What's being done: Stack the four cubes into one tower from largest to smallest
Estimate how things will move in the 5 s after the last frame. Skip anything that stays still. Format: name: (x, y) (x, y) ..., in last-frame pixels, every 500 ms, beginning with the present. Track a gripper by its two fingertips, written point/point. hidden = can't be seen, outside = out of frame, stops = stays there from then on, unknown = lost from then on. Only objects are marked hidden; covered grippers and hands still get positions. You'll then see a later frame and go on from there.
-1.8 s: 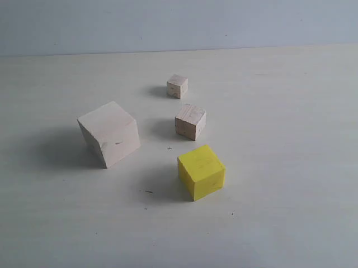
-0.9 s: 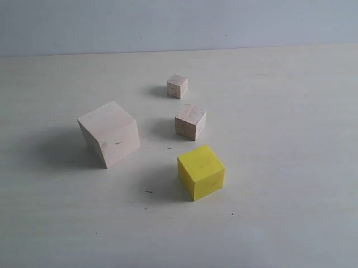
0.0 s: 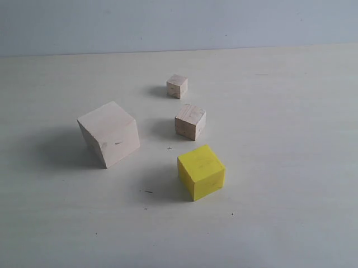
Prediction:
large wooden cube: (109, 134) (109, 134) (109, 134) (109, 134) (109, 134) (109, 134) (109, 134) (109, 134) (117, 138) (126, 142) (137, 147)
robot's left gripper: outside outside outside outside outside (65, 8)/(66, 8) (47, 28)/(48, 28) (71, 100)/(71, 100) (92, 122)/(93, 122) (111, 138)/(112, 138) (114, 150)/(114, 150)
robot's right gripper: outside outside outside outside (332, 72)/(332, 72) (271, 105)/(272, 105) (272, 75)/(272, 75) (264, 90)/(264, 90) (264, 95)/(265, 95) (265, 97)/(265, 97) (265, 99)/(266, 99)

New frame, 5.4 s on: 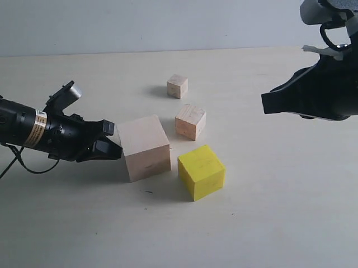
large wooden cube: (144, 148) (149, 145) (152, 144) (153, 144) (154, 143) (156, 138) (158, 133) (159, 129) (161, 127) stops
robot's left gripper: (119, 155)/(120, 155) (124, 141)/(124, 141) (126, 170)/(126, 169) (113, 172)/(134, 168) (122, 158)/(144, 158) (132, 156)/(153, 156) (135, 148)/(155, 148) (136, 136)/(156, 135) (140, 135)/(160, 135) (139, 136)/(159, 136) (142, 148)/(144, 148)
robot's right gripper: (272, 99)/(272, 99) (273, 105)/(273, 105) (273, 107)/(273, 107) (273, 107)/(273, 107) (273, 107)/(273, 107) (273, 107)/(273, 107) (273, 107)/(273, 107) (273, 108)/(274, 108) (275, 115)/(275, 115) (276, 122)/(277, 122) (277, 123)/(277, 123)

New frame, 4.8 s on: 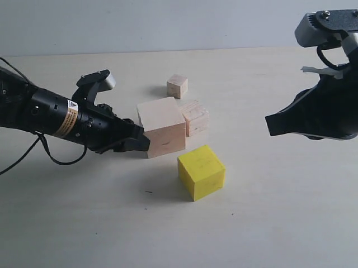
robot's left gripper: (133, 147)/(150, 148) (148, 155)/(148, 155) (145, 145)/(145, 145) (144, 138)/(144, 138) (141, 137)/(141, 137) (140, 134)/(140, 134) (129, 128)/(129, 128) (114, 76)/(114, 76) (125, 81)/(126, 82) (126, 84)/(127, 84) (120, 78)/(120, 78)
robot's right gripper: (277, 123)/(277, 123) (277, 122)/(277, 122) (276, 122)/(277, 122) (276, 122)/(277, 122) (276, 122)/(277, 122) (276, 121)/(277, 121) (260, 125)/(263, 125) (198, 140)/(232, 131) (188, 101)/(218, 91) (194, 105)/(222, 94) (192, 115)/(220, 106)

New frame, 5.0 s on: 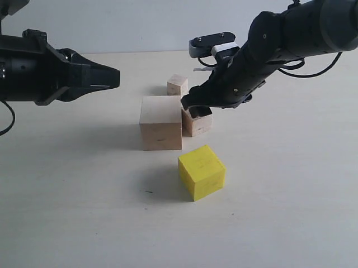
medium wooden cube: (197, 118) (197, 118) (202, 117) (218, 115) (238, 110) (243, 109) stops
yellow cube: (201, 172) (201, 172) (201, 172) (201, 172) (201, 172) (201, 172) (201, 172) (201, 172) (201, 172) (203, 172) (211, 173)
robot's left gripper: (120, 78)/(120, 78) (120, 78)/(120, 78) (120, 78)/(120, 78) (119, 79)/(120, 79) (117, 91)/(118, 91) (117, 91)/(117, 91) (115, 89)/(116, 89) (115, 89)/(115, 89) (117, 91)/(117, 91) stops
robot's right gripper: (192, 115)/(220, 106) (189, 123)/(216, 115) (191, 125)/(213, 118) (221, 118)/(244, 111) (233, 115)/(257, 108) (234, 118)/(260, 110) (230, 104)/(265, 100) (186, 144)/(220, 132) (183, 167)/(216, 153) (182, 179)/(216, 165) (194, 184)/(224, 169)

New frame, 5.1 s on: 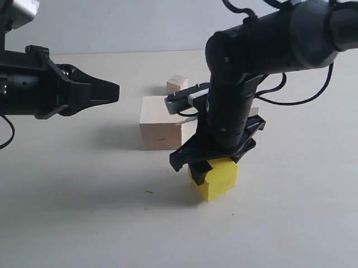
yellow cube: (213, 174) (193, 100) (167, 56) (161, 67) (164, 73) (167, 79) (171, 87) (166, 94) (164, 98) (164, 95) (161, 97)
robot's left gripper: (119, 93)/(119, 93) (124, 97)/(124, 98) (114, 92)/(114, 92) (105, 100)/(105, 100) stops
robot's right gripper: (197, 181)/(227, 165) (176, 94)/(214, 85) (145, 65)/(183, 61) (146, 71)/(180, 74) (141, 73)/(175, 77) (143, 62)/(178, 66) (150, 88)/(186, 88) (146, 93)/(181, 97) (145, 97)/(179, 100) (146, 93)/(180, 96) (147, 93)/(181, 96)

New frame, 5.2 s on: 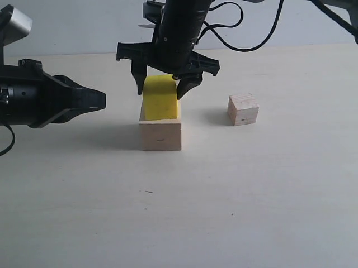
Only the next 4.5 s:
medium wooden cube: (243, 109) (243, 109) (243, 109) (243, 109) (243, 109) (243, 109) (243, 109) (243, 109) (242, 105) (239, 85)
robot's left gripper: (105, 101)/(105, 101) (105, 101)/(105, 101) (105, 101)/(105, 101) (105, 101)/(105, 101) (105, 101)/(105, 101) (105, 101)/(106, 101) (106, 102)/(107, 102) (111, 106)/(111, 106) stops
robot's right gripper: (141, 92)/(178, 97) (141, 91)/(178, 97) (138, 90)/(175, 98) (137, 88)/(175, 97) (144, 57)/(185, 65) (202, 31)/(239, 16) (246, 44)/(282, 41) (221, 96)/(255, 94) (224, 103)/(257, 102) (223, 85)/(248, 86)

